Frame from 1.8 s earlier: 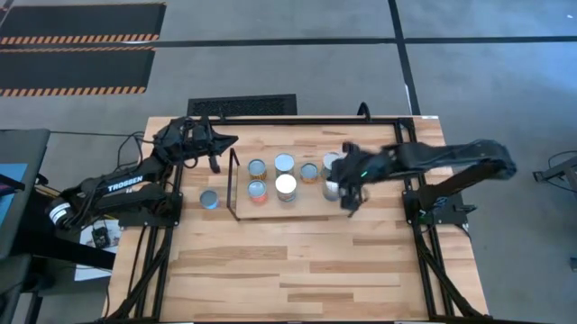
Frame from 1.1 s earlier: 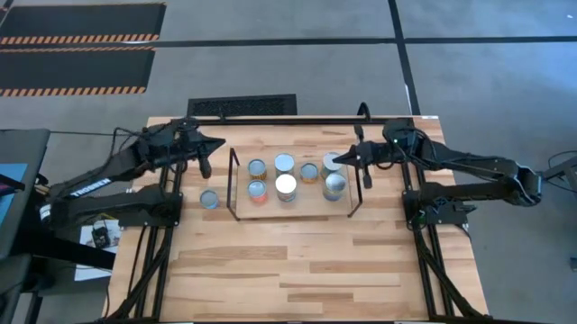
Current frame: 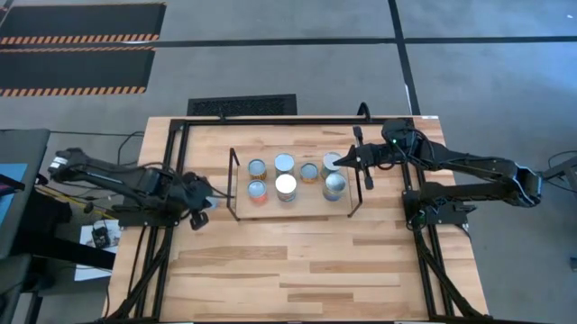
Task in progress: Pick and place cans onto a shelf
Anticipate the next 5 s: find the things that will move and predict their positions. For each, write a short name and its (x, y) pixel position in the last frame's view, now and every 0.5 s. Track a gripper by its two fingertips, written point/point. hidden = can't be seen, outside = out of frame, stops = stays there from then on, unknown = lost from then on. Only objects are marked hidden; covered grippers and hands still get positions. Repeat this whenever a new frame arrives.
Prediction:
small blue can: (209, 199) (209, 199) hidden hidden (221, 228) (265, 216) hidden hidden hidden hidden hidden
robot's left gripper: (212, 205)/(212, 206) (206, 205)/(208, 211) (207, 203)/(209, 209) (209, 204)/(210, 207) (218, 240)/(218, 240) (258, 228)/(257, 228) (305, 208)/(305, 208) (315, 203)/(315, 203) (313, 195)/(313, 195) stops
robot's right gripper: (333, 163)/(333, 163) (333, 164)/(333, 163) (333, 165)/(333, 165) (333, 165)/(333, 165) (333, 167)/(333, 167) (335, 183)/(335, 182) (352, 179)/(352, 178) (360, 179)/(360, 179) stops

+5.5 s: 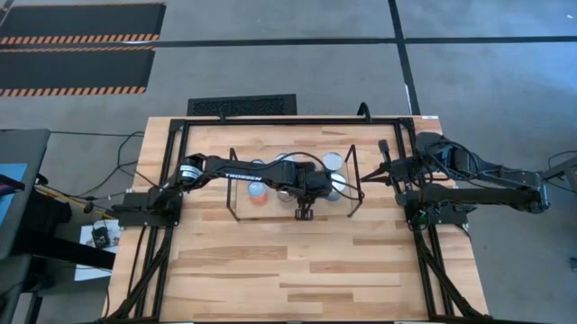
robot's left gripper: (312, 196)/(312, 197) (312, 195)/(312, 197) (319, 189)/(318, 191) (299, 184)/(299, 185) (258, 175)/(258, 175) (239, 167)/(239, 167) (231, 162)/(231, 162) (224, 165)/(224, 165) (224, 170)/(224, 170) (225, 173)/(225, 173) (228, 175)/(228, 175)
robot's right gripper: (360, 181)/(360, 181) (360, 181)/(360, 181) (360, 181)/(360, 180) (359, 173)/(359, 173) (355, 165)/(355, 165) (360, 164)/(360, 164) (365, 163)/(365, 163) (367, 165)/(367, 165) (363, 167)/(363, 167) stops

